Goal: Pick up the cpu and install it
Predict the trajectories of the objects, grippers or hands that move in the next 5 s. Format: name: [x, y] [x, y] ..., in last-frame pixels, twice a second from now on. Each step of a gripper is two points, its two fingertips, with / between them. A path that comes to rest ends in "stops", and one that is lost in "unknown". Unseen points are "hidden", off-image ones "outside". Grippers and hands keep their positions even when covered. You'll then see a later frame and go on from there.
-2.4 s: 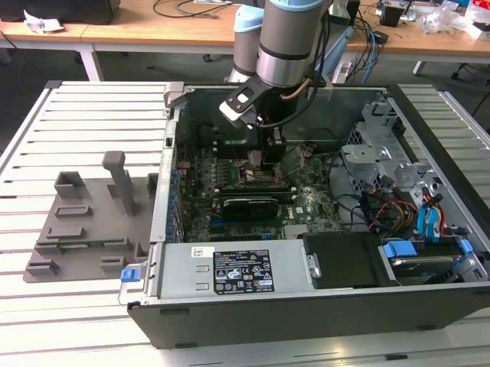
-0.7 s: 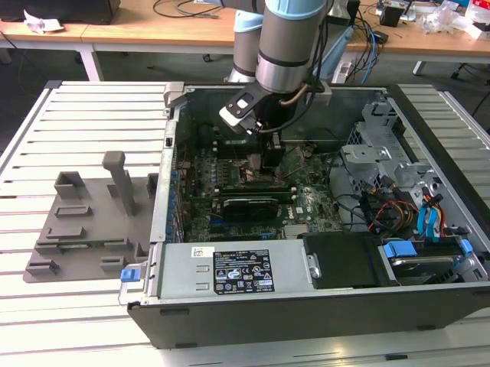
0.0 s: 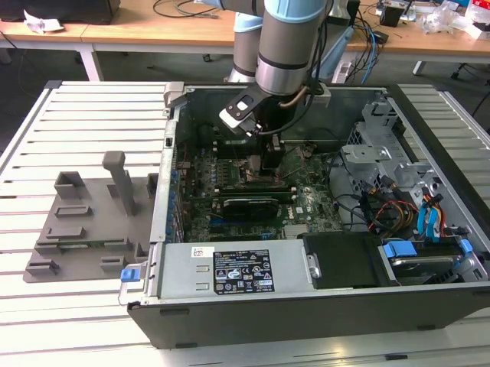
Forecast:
gripper: [264, 177]/[260, 161] [264, 178]/[260, 162] [263, 180]/[260, 164] [261, 183]/[259, 167] [261, 184]/[258, 168] [261, 186]/[258, 169] [261, 184]/[258, 166] [261, 173]/[259, 164] [260, 164]/[260, 164] stops

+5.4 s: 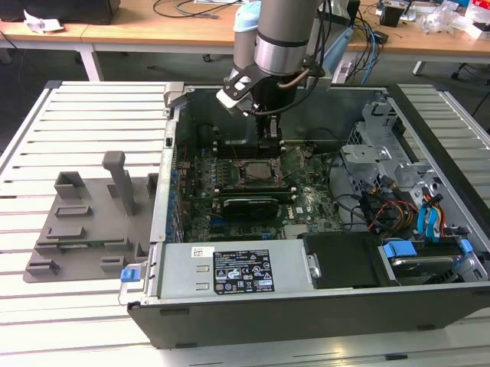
gripper: [261, 159]/[261, 159] [261, 155]/[261, 155] [262, 154]/[262, 153] [262, 153]/[262, 153] [262, 152]/[262, 151] [262, 149]/[262, 149] [263, 147]/[262, 146] [263, 146]/[263, 146] [263, 146]/[263, 146] [265, 146]/[265, 146] [275, 146]/[275, 146]

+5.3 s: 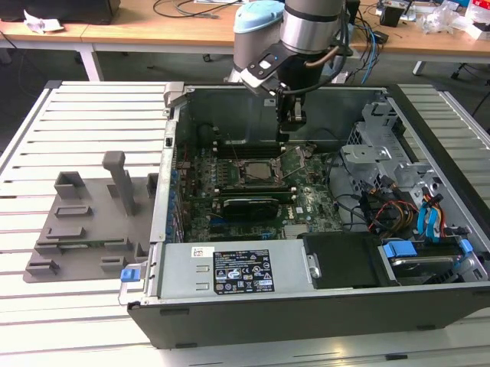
gripper: [280, 146]/[280, 145] [288, 145]/[288, 145] [296, 145]/[296, 145] [300, 145]/[300, 145] [306, 145]/[306, 145] [312, 145]/[312, 144] [320, 144]/[320, 144] [326, 144]/[325, 144] [325, 147]/[325, 147] stops

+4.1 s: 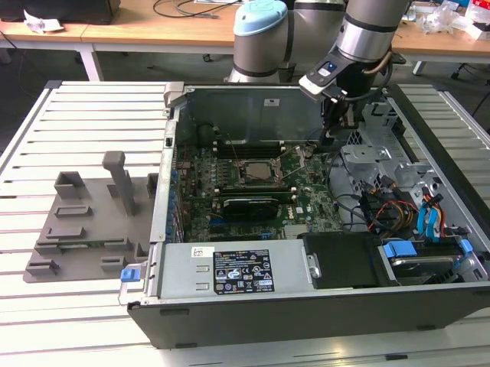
gripper: [324, 148]/[324, 148] [323, 148]/[323, 148] [322, 149]/[322, 149] [321, 151]/[321, 151] [321, 153]/[321, 152] [321, 153]/[321, 153] [321, 154]/[320, 154] [320, 156]/[320, 155] [315, 157]/[315, 156] [311, 158]/[310, 158] [302, 158]/[302, 158]

